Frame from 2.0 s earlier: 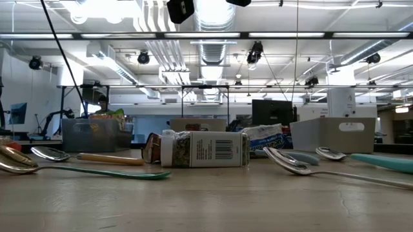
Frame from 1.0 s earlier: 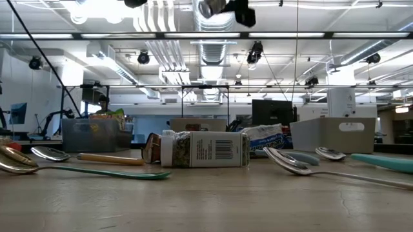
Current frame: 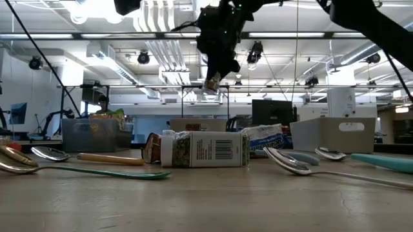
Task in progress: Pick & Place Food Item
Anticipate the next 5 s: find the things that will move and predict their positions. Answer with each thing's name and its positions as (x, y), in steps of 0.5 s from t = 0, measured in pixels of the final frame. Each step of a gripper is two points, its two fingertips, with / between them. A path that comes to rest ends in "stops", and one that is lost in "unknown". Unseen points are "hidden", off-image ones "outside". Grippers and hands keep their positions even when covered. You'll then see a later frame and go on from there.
small clear spice jar: (212, 83) (213, 97) (215, 111) (216, 119) hidden hidden hidden hidden hidden hidden hidden
robot's left gripper: outside (160, 2)/outside (160, 3)/outside (159, 9)/outside (159, 9)/outside (159, 9)/outside (159, 8)/outside (159, 8)/outside (159, 8)/outside (159, 8)/outside outside
robot's right gripper: (210, 80)/(214, 85) (212, 95)/(216, 98) (211, 107)/(216, 110) (210, 117)/(214, 119) (216, 129)/(218, 131) (214, 130)/(216, 132) (215, 130)/(216, 132) (214, 130)/(215, 132) (216, 126)/(217, 129) (212, 99)/(214, 103) (225, 34)/(230, 46)

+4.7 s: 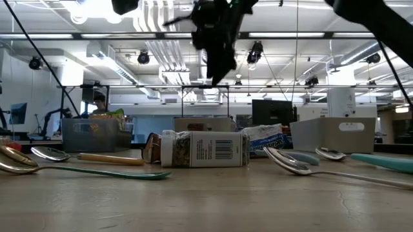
blue and white snack bag: (261, 140) (261, 140) (261, 140) (261, 140) (262, 141) (262, 141) (262, 133) (263, 112) (263, 91) (265, 61) (258, 35)
robot's left gripper: outside outside (151, 9)/outside (151, 9)/outside (151, 9)/outside (150, 8)/outside (150, 9)/outside (150, 9)/outside (150, 8)/outside (177, 2)/outside (199, 12)/outside
robot's right gripper: (210, 78)/(214, 85) (246, 23)/(253, 37) (271, 37)/(283, 56) (289, 71)/(305, 89) (275, 106)/(293, 122) (271, 128)/(281, 136) (269, 129)/(273, 133) (270, 130)/(270, 130) (265, 86)/(265, 86) (276, 32)/(276, 32) (266, 7)/(266, 7)

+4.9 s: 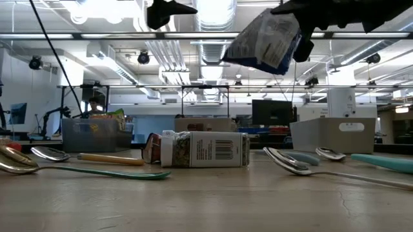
blue and white snack bag: (265, 43) (231, 3) (214, 2) (217, 1) (219, 0) hidden hidden hidden hidden (184, 7) (148, 29)
robot's left gripper: (197, 12)/outside outside outside outside outside outside outside outside outside outside outside
robot's right gripper: (271, 14)/(271, 14) outside outside outside outside outside outside outside outside outside outside

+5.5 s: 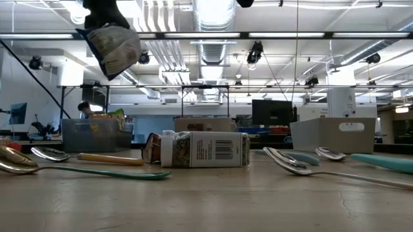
blue and white snack bag: (112, 51) (108, 70) (104, 90) (105, 101) (108, 104) (105, 115) (101, 123) (97, 127) (96, 129) (94, 131) (93, 133)
robot's left gripper: (128, 29)/(128, 29) (121, 55)/(121, 55) (119, 77)/(119, 77) (118, 85)/(118, 85) (126, 84)/(126, 84) (117, 100)/(117, 100) (116, 108)/(116, 108) (106, 110)/(106, 110) (100, 110)/(101, 111) (92, 118)/(93, 119) (96, 118)/(97, 118)

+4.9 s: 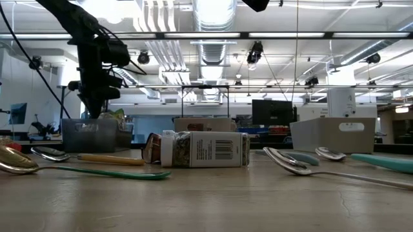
robot's left gripper: (95, 117)/(96, 118) (98, 117)/(98, 117) (107, 109)/(107, 109) (104, 109)/(107, 111) (101, 104)/(110, 107) (88, 89)/(96, 85) (60, 75)/(52, 67) (16, 104)/(15, 101) (18, 131)/(20, 127) (18, 142)/(18, 140) (15, 146)/(13, 144)

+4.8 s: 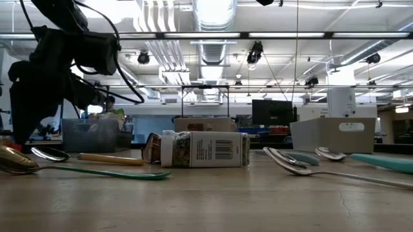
red and yellow snack bag: (4, 146) (2, 148) hidden (2, 148) hidden (12, 118) (36, 106) (64, 95) (91, 85) (92, 97) (85, 116)
robot's left gripper: (18, 143)/(16, 141) (2, 151)/outside outside outside outside (43, 110)/(43, 110) (74, 89)/(74, 89) (100, 69)/(100, 69) (113, 63)/(113, 63) (112, 81)/(112, 81) (106, 104)/(106, 104)

